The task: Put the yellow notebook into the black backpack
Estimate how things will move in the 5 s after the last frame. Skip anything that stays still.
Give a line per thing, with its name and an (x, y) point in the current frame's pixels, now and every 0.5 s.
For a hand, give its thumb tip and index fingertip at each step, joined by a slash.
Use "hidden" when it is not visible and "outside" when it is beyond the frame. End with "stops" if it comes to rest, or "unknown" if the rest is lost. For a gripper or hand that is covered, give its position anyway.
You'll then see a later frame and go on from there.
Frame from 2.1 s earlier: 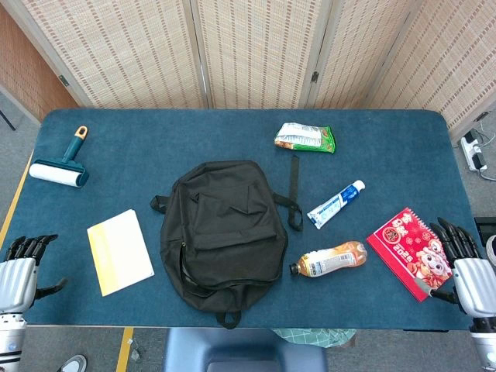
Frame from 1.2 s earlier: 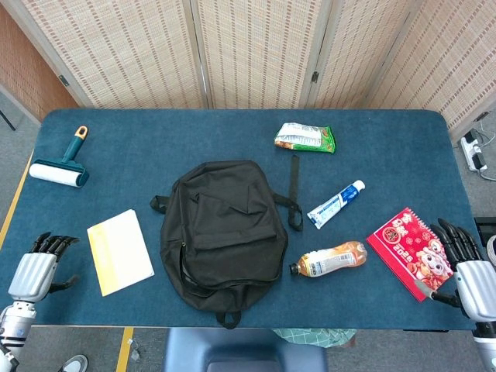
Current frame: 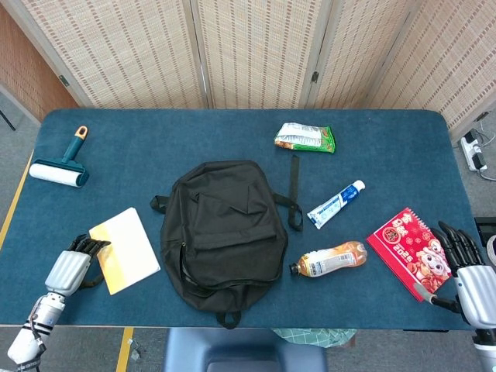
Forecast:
yellow and white notebook: (125, 250) (130, 250) (131, 250) (136, 245) (142, 237) (150, 224) (154, 221) (158, 217) (149, 218) (128, 219) (118, 221)
left robot hand: (105, 275)/(110, 243) (116, 277)/(122, 241) (119, 276)/(125, 243) (125, 272)/(128, 242) (130, 263)/(131, 235) (134, 246)/(136, 223) (134, 240)/(137, 222) (140, 235)/(140, 228) (132, 235)/(130, 229) (112, 235)/(109, 229) (103, 236)/(100, 233)
right robot hand: (415, 284)/(431, 228) (413, 284)/(430, 228) (415, 285)/(431, 229) (416, 285)/(433, 230) (418, 285)/(436, 230) (420, 284)/(438, 229) (419, 283)/(438, 228) (422, 283)/(441, 228) (420, 283)/(439, 227) (405, 284)/(418, 228) (361, 287)/(357, 235)

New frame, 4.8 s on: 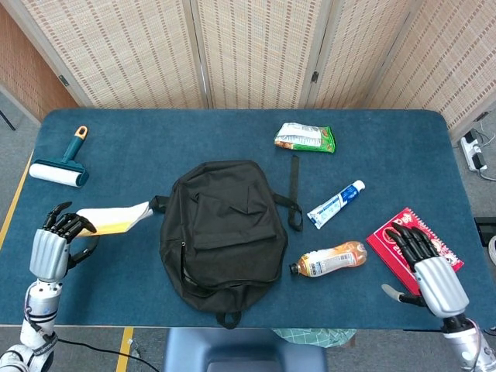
yellow and white notebook: (114, 219) (127, 225) (130, 226) (131, 226) (133, 226) (131, 225) (134, 226) (146, 232) (160, 245) (176, 238) (185, 247)
black backpack: (223, 236) (223, 236) (223, 236) (223, 236) (222, 236) (221, 236) (220, 236) (220, 236) (219, 235) (213, 234) (209, 234)
left robot hand: (99, 234)/(95, 231) (110, 240)/(108, 236) (115, 241)/(112, 238) (114, 241)/(112, 237) (116, 241)/(113, 237) (111, 240)/(109, 237) (117, 244)/(114, 240) (129, 254)/(126, 251) (143, 268)/(141, 265) (168, 260)/(169, 258) (195, 272)/(199, 272)
right robot hand: (382, 286)/(386, 230) (319, 288)/(301, 244) (273, 291)/(252, 252) (266, 281)/(248, 241) (272, 272)/(252, 236) (254, 252)/(245, 235) (241, 227)/(238, 219) (231, 200)/(232, 193) (220, 179)/(222, 174) (199, 182)/(203, 178) (198, 187)/(202, 181)

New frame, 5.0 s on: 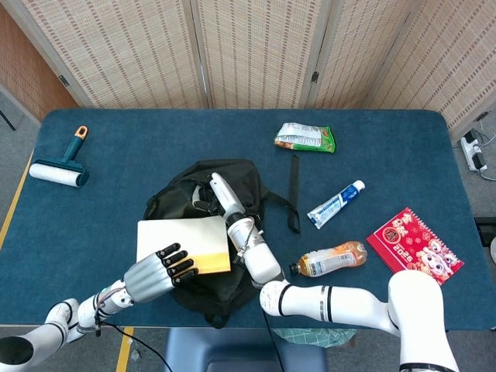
yellow and white notebook: (183, 246) (207, 267) (210, 261) (215, 250) (215, 243) (216, 240) (219, 239) (220, 239) (220, 239) hidden hidden
left robot hand: (194, 271)/(198, 271) (215, 284)/(220, 284) (228, 272)/(234, 269) (236, 262)/(241, 258) (231, 252)/(235, 248) (227, 242)/(231, 237) (208, 245)/(213, 235) (170, 256)/(176, 238) (133, 261)/(135, 235) (106, 256)/(106, 228) (88, 253)/(86, 225)
right robot hand: (198, 187)/(201, 181) (201, 185)/(205, 180) (198, 194)/(202, 188) (201, 194)/(206, 189) (202, 201)/(207, 195) (206, 199)/(211, 193) (216, 195)/(220, 189) (225, 197)/(229, 191) (228, 233)/(230, 208) (263, 262)/(260, 218) (312, 240)/(307, 210)

